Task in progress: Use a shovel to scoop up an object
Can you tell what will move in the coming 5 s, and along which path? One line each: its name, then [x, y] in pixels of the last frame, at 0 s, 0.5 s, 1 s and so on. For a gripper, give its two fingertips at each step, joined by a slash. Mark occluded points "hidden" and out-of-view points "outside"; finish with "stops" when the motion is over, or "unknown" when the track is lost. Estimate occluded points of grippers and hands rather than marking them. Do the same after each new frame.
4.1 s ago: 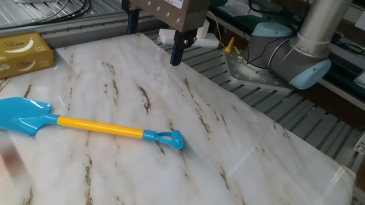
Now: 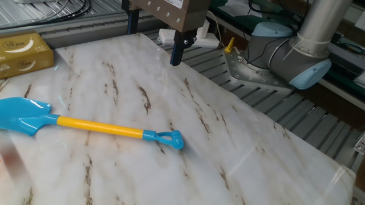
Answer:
two-finger robot gripper: [132, 34]/[174, 65] [129, 31]/[174, 62] [124, 27]/[171, 54] [127, 29]/[165, 50] [130, 36]/[156, 50] [132, 47]/[146, 53] [128, 53]/[137, 56] [141, 56]/[149, 59] [161, 45]/[169, 48] [167, 32]/[175, 35] [163, 32]/[170, 36]

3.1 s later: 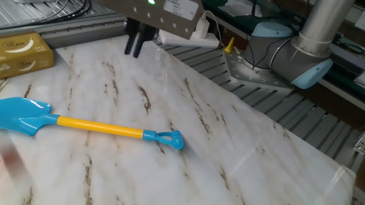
two-finger robot gripper: [127, 54]/[136, 57] [146, 55]/[154, 58] [164, 41]/[172, 43] [166, 32]/[174, 35] [162, 32]/[170, 36] [163, 35]/[170, 39] [164, 36]/[171, 40] [156, 45]/[164, 48] [134, 65]/[141, 69] [127, 75]/[134, 79] [132, 77]/[139, 80]

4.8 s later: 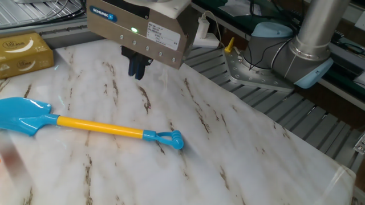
two-finger robot gripper: [131, 76]/[139, 79] [133, 78]/[140, 81] [140, 77]/[147, 81] [143, 70]/[150, 74] [144, 63]/[151, 66] [144, 66]/[152, 70] [134, 83]/[142, 86] [135, 82]/[143, 85] [136, 86]/[143, 89] [130, 96]/[137, 99] [123, 131]/[130, 133]

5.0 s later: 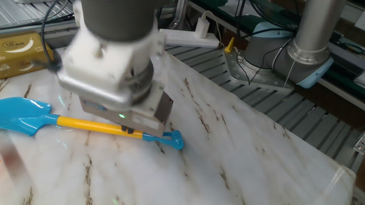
blue and yellow toy shovel: [81, 124] [81, 124] [81, 124] [81, 124] [80, 127] [80, 132] [79, 135] [80, 132] [80, 132] [80, 132] [78, 137]
two-finger robot gripper: [123, 131]/[130, 133] [126, 128]/[132, 130] [124, 125]/[131, 128] [125, 126]/[132, 129] [123, 130]/[129, 133] [118, 138]/[125, 140] [112, 142]/[118, 145] [103, 136]/[109, 138] [111, 129]/[118, 132] [111, 134]/[117, 137] [107, 143]/[113, 147]

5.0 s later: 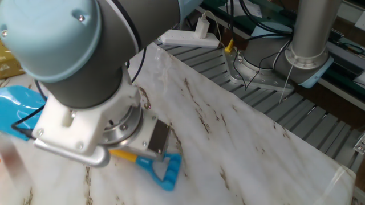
blue and yellow toy shovel: [78, 137] [67, 150] [66, 150] [67, 149] [67, 149] [67, 149] [67, 147] [70, 142] [75, 137] [75, 137] [78, 134]
two-finger robot gripper: [107, 143]/[113, 147] [98, 156]/[105, 159] [100, 154]/[107, 157] [93, 152]/[101, 155] [57, 153]/[64, 156] [22, 154]/[30, 157] [19, 146]/[27, 149] [25, 132]/[33, 135] [37, 121]/[45, 124] [25, 137]/[33, 140] [35, 135]/[43, 138]

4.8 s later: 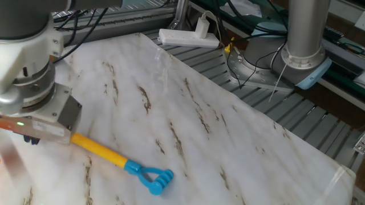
blue and yellow toy shovel: [75, 137] [82, 130] [86, 126] [87, 126] [87, 126] [92, 124] [99, 120] stops
two-finger robot gripper: [27, 142]/[35, 145] [48, 125]/[56, 127] [62, 114]/[69, 116] [53, 122]/[61, 123] [52, 119]/[60, 121] [59, 114]/[67, 116] [71, 110]/[78, 111] [70, 114]/[77, 115] [83, 141]/[92, 140] [103, 167]/[113, 164] [115, 164]/[131, 155]

